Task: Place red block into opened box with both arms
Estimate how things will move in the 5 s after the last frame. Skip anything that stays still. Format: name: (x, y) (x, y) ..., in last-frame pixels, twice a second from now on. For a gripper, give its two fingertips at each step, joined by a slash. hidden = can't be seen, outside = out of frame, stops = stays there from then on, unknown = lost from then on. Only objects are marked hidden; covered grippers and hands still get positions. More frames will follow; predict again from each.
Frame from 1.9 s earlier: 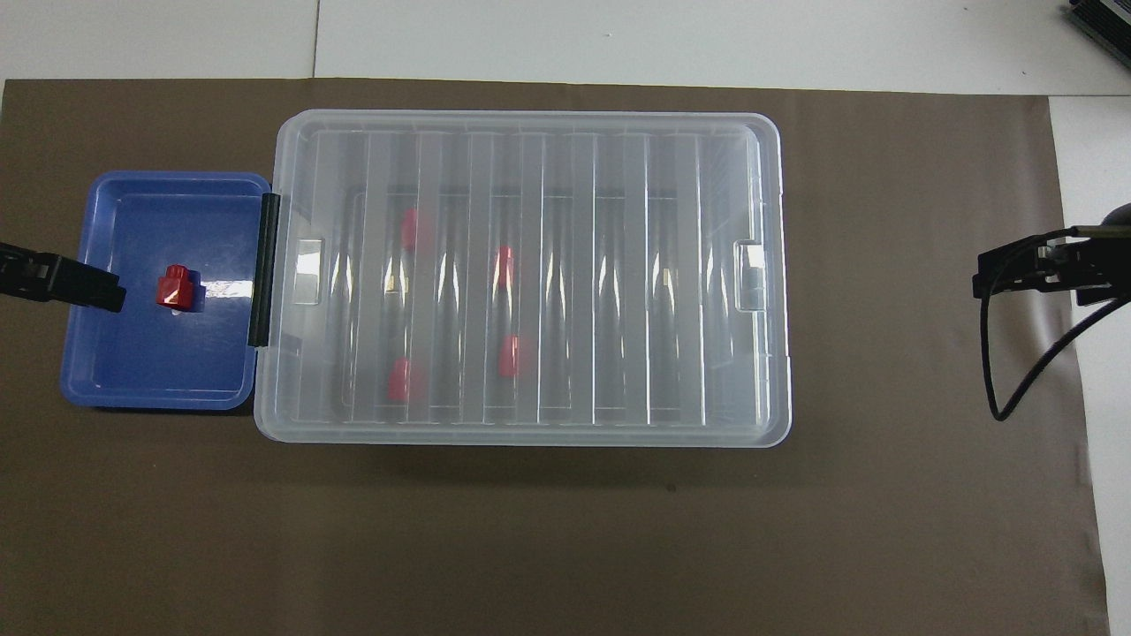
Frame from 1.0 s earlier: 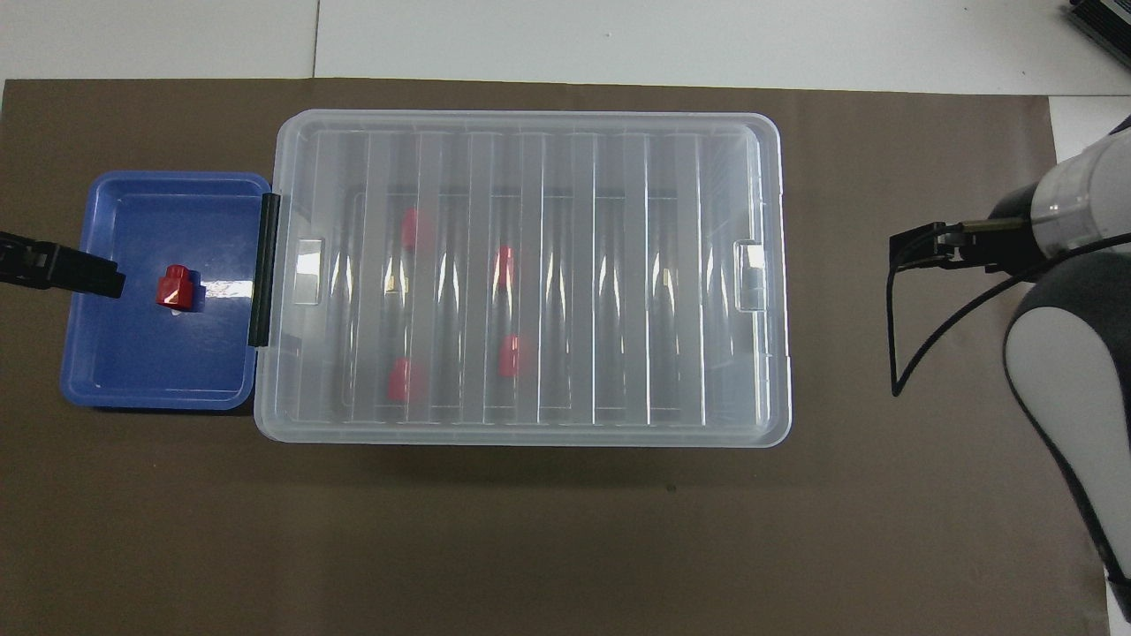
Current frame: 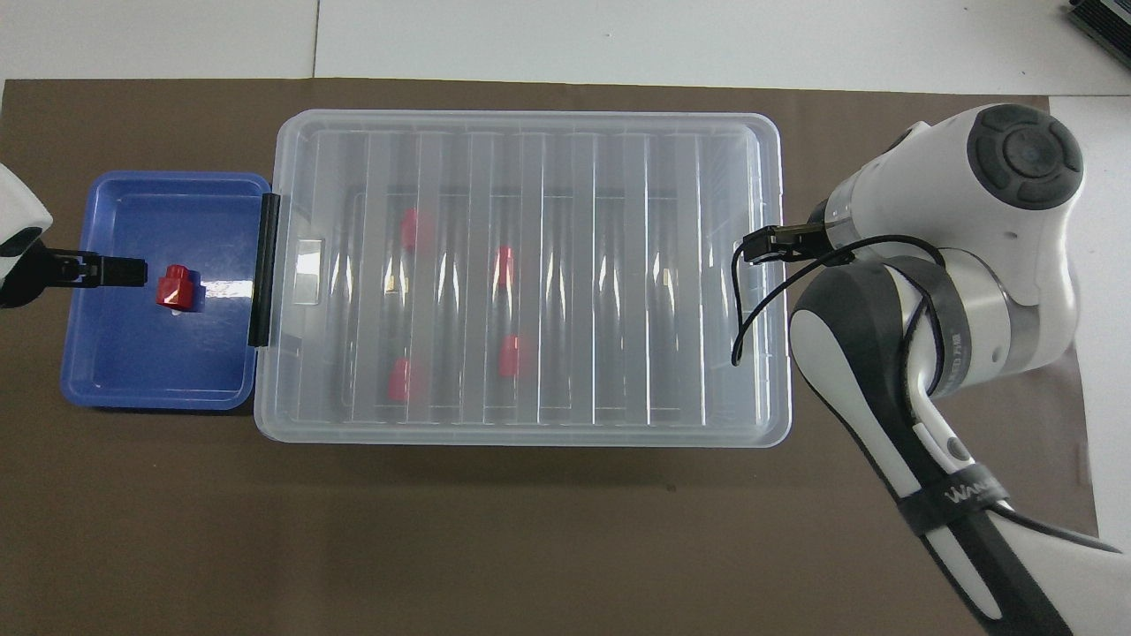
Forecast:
clear plastic box lid: (527, 276) (528, 276) (565, 276) (592, 276) (647, 276) (672, 276) (700, 277) (711, 277) stops
red block: (175, 288) (175, 288) (177, 288) (178, 288) (161, 285) (109, 277) (146, 261) (281, 247) (340, 249) (383, 274) (396, 279)
robot's left gripper: (138, 270)/(54, 266) (159, 282)/(87, 284) (184, 290)/(120, 293) (188, 284)/(147, 286) (178, 284)/(154, 285) (118, 269)/(90, 271) (162, 246)/(132, 257) (320, 222)/(294, 239) (354, 231)/(331, 245) (394, 259)/(371, 270) (402, 270)/(379, 278)
robot's right gripper: (833, 253)/(760, 256) (844, 255)/(770, 261) (880, 243)/(803, 254) (923, 240)/(844, 248) (962, 241)/(880, 249) (994, 243)/(909, 251) (1024, 242)/(936, 253) (1037, 240)/(947, 253) (1036, 238)/(945, 249) (1030, 259)/(937, 252) (1060, 290)/(962, 279)

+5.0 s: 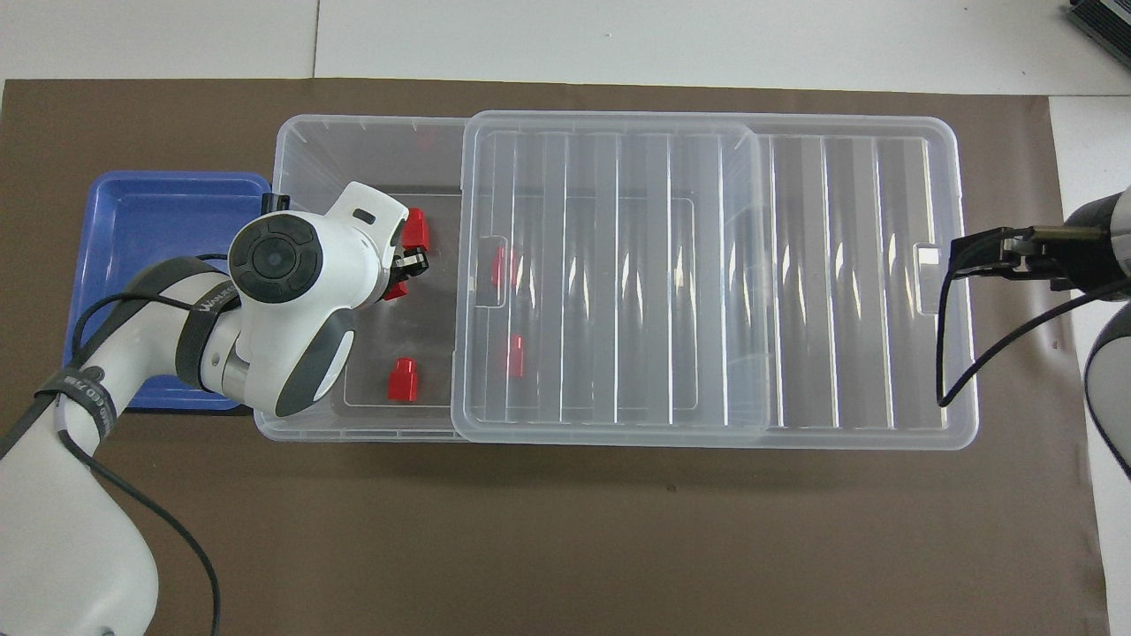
clear plastic box lid: (712, 277) (712, 277) (712, 277) (712, 277) (712, 277) (712, 277) (712, 277) (712, 277) (712, 277) (712, 277) (685, 277)
robot's left gripper: (402, 270)/(379, 278) (404, 270)/(381, 277) (405, 270)/(383, 277) (411, 268)/(371, 278) (399, 244)/(337, 268) (401, 236)/(351, 280) (343, 243)/(278, 293) (210, 278)/(118, 312) (89, 297)/outside (38, 294)/outside (27, 290)/outside
robot's right gripper: (1060, 289)/(962, 279) (1062, 301)/(964, 290) (1059, 304)/(962, 291) (1060, 303)/(964, 290) (1060, 303)/(963, 290) (1039, 295)/(996, 291) (1035, 291)/(1034, 291) (1035, 254)/(1034, 254) (996, 240)/(996, 240) (960, 245)/(960, 245) (930, 242)/(929, 242)

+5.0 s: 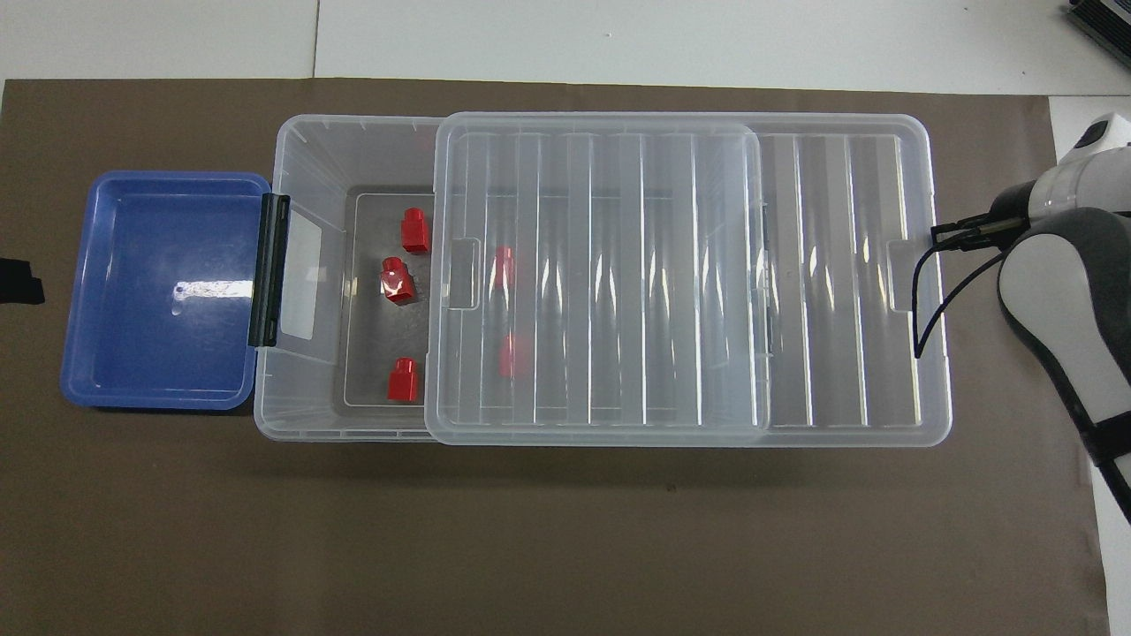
clear plastic box lid: (686, 277) (634, 277) (604, 277) (571, 277) (547, 277) (535, 277) stops
robot's left gripper: (27, 290)/outside (81, 290)/outside (78, 269)/outside (60, 256)/outside (70, 254)/outside (74, 245)/outside (69, 251)/outside (65, 255)/outside stops
robot's right gripper: (930, 242)/(929, 242) (882, 242)/(881, 242) (849, 244)/(848, 245) (823, 246)/(823, 246) (801, 249)/(801, 249) (788, 252)/(787, 252) (787, 254)/(786, 254) (816, 251)/(812, 251) (955, 238)/(892, 238) (1057, 267)/(969, 260) (1112, 311)/(1014, 299)

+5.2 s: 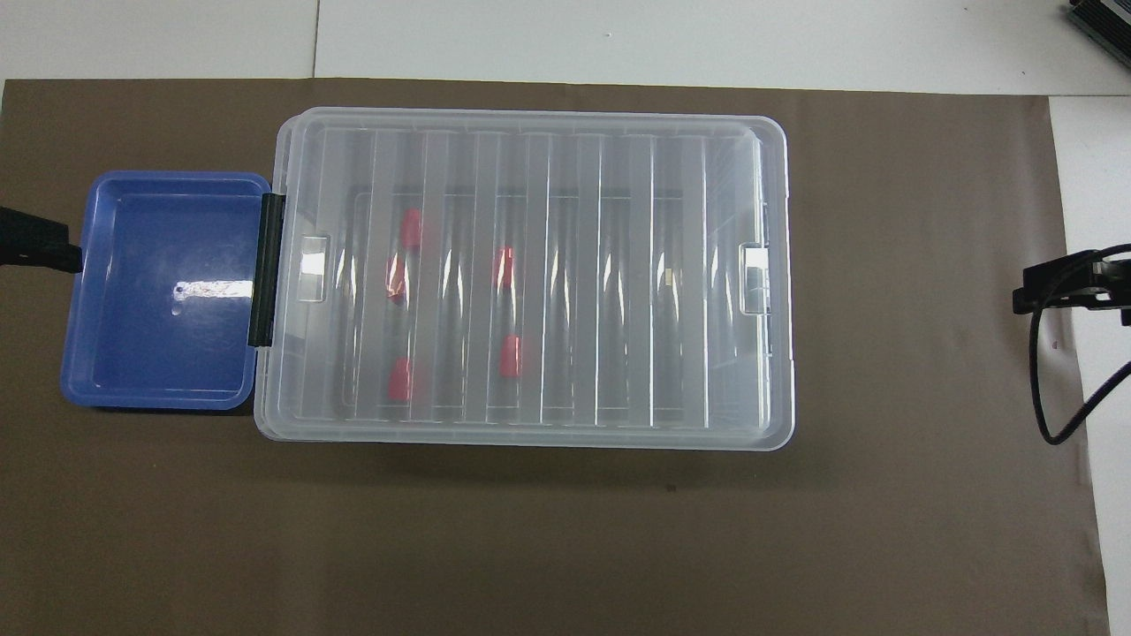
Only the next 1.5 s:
robot's left gripper: (66, 259)/outside (71, 241)/outside (91, 226)/outside (91, 225)/outside

